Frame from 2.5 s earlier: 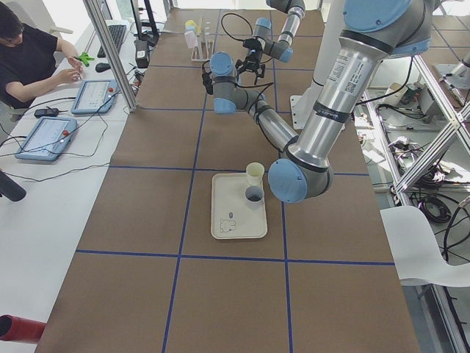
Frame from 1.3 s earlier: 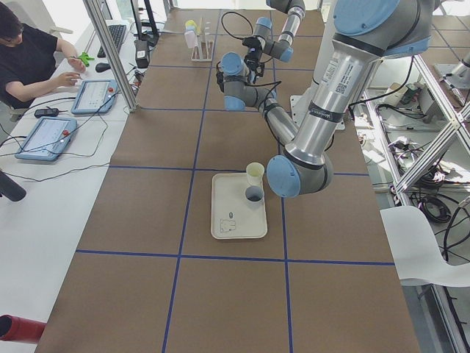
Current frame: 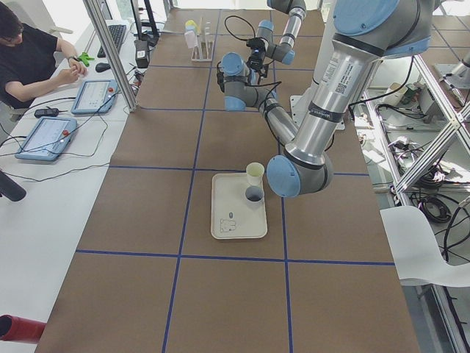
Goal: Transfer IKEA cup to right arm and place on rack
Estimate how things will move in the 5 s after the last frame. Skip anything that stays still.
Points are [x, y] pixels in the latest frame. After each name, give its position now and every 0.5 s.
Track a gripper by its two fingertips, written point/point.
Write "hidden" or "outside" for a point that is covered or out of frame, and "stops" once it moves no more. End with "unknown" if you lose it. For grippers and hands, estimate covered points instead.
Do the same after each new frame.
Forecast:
light blue cup: [251, 76] [251, 76] [251, 76] hidden hidden hidden hidden [209, 18] [208, 14] [207, 10] [207, 15]
robot's left gripper: [249, 83]/[249, 83] [249, 84]/[249, 83] [250, 86]/[248, 81] [246, 91]/[241, 74] [234, 97]/[230, 79] [220, 110]/[221, 92] [216, 124]/[219, 107] stops
robot's right gripper: [258, 83]/[242, 80] [257, 83]/[243, 80] [256, 83]/[244, 81] [252, 82]/[240, 80] [236, 77]/[225, 72] [226, 61]/[215, 55] [218, 36]/[208, 32] [210, 12]/[202, 12] [211, 2]/[204, 4] [209, 1]/[201, 4] [209, 8]/[202, 11]

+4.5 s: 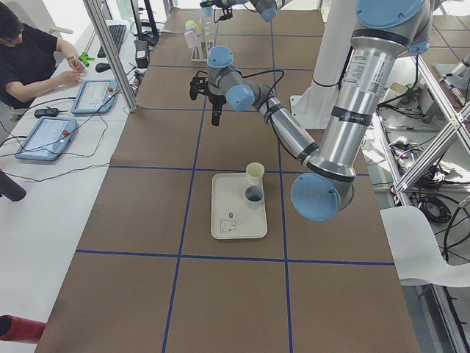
light blue cup: [207, 10] [207, 15] [207, 19] [207, 21] [207, 23] [206, 24] [208, 28] [209, 33] stops
robot's left gripper: [216, 125]/[219, 107] [216, 125]/[219, 107] [216, 125]/[219, 107] [216, 125]/[219, 107] [216, 125]/[219, 108] [216, 125]/[219, 108] [216, 125]/[219, 108] [216, 125]/[219, 108] [215, 139]/[222, 122] [216, 161]/[224, 145] [226, 183]/[234, 165]
robot's right gripper: [209, 1]/[201, 4] [209, 8]/[202, 11] [210, 11]/[202, 15] [210, 13]/[202, 17] [209, 15]/[202, 19] [208, 16]/[202, 21] [209, 17]/[202, 21] [209, 17]/[201, 22] [207, 23]/[198, 25] [215, 38]/[203, 32] [219, 48]/[209, 39]

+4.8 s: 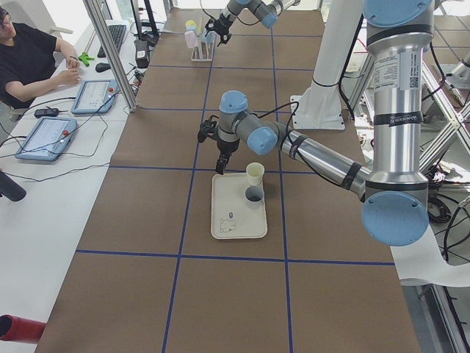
grey cup: [254, 197] [254, 197] [254, 197] [254, 197] [254, 197] [254, 195] [254, 193] [248, 171] [238, 137] [231, 108] [230, 94]
robot's left gripper: [221, 173]/[229, 156] [232, 194]/[239, 176] [240, 210]/[248, 192] [247, 213]/[253, 197] [255, 203]/[257, 197] [256, 202]/[258, 198] [255, 198]/[255, 198] [246, 190]/[246, 190] [230, 150]/[230, 150] [232, 111]/[232, 110] [232, 98]/[232, 97]
robot's right gripper: [218, 45]/[207, 36] [220, 51]/[210, 42] [224, 57]/[214, 47] [225, 57]/[215, 48] [225, 58]/[215, 49] [225, 58]/[215, 49] [226, 59]/[216, 50] [227, 62]/[216, 53] [228, 69]/[217, 61] [233, 74]/[221, 68] [243, 81]/[229, 77]

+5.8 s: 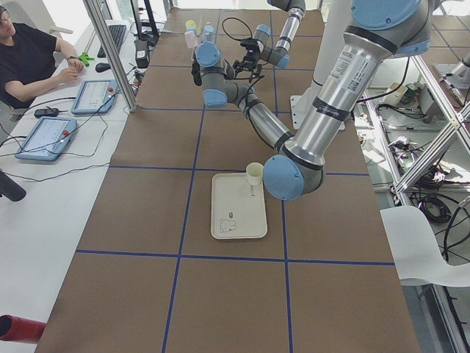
grey cup: [229, 71] [235, 71] [240, 70] [244, 71] [245, 71] [244, 71] [241, 73] [237, 74] [230, 66] [221, 55] [212, 44]
robot's left gripper: [228, 83]/[228, 82] [240, 79]/[240, 79] [243, 79]/[243, 78] [244, 80]/[244, 80] [245, 81]/[245, 81] [245, 81]/[245, 80] [244, 81]/[244, 79] [236, 87]/[235, 70] [222, 101]/[221, 82] [207, 117]/[209, 99] [200, 143]/[208, 127]
robot's right gripper: [250, 81]/[235, 78] [251, 80]/[235, 77] [251, 80]/[235, 77] [251, 80]/[235, 77] [251, 80]/[235, 77] [249, 81]/[237, 78] [249, 81]/[237, 78] [245, 81]/[234, 78] [232, 81]/[221, 76] [225, 66]/[215, 60] [217, 46]/[207, 41]

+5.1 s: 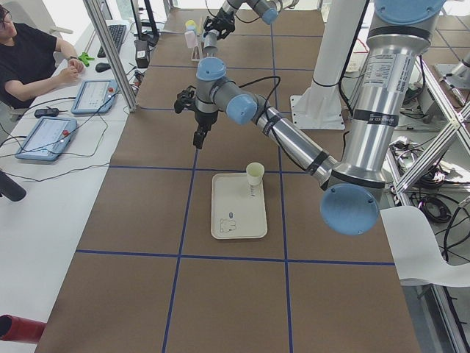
grey cup: [211, 43] [208, 33] [207, 26] [209, 27] [208, 28] [207, 28] [205, 28] [206, 29] [207, 30] stops
robot's right gripper: [215, 42]/[205, 37] [208, 21]/[199, 20] [209, 17]/[201, 19] [211, 15]/[203, 18] [209, 17]/[202, 20] [205, 19]/[199, 21] [206, 19]/[200, 21] [208, 18]/[202, 20] [209, 19]/[203, 22] stops

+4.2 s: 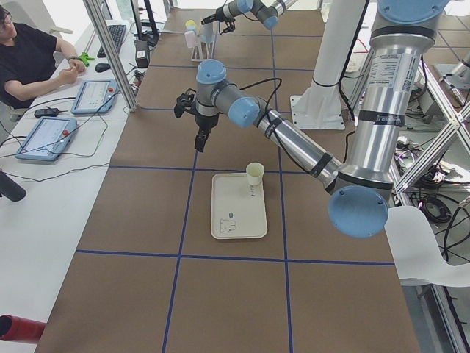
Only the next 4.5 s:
grey cup: [207, 30] [207, 32] [207, 33] [207, 34] [207, 35] [208, 36] stops
robot's left gripper: [201, 151]/[208, 133] [201, 151]/[208, 134] [201, 152]/[208, 134] [201, 152]/[208, 134] [201, 152]/[208, 135] [200, 152]/[208, 135] [200, 153]/[208, 135] [204, 162]/[212, 144] [223, 171]/[229, 153] [243, 180]/[247, 162]
robot's right gripper: [209, 20]/[203, 22] [209, 21]/[203, 24] [209, 23]/[203, 26] [210, 24]/[203, 27] [209, 25]/[203, 28] [210, 25]/[202, 28] [209, 30]/[201, 31] [215, 42]/[204, 36] [221, 51]/[209, 41] [223, 54]/[212, 44]

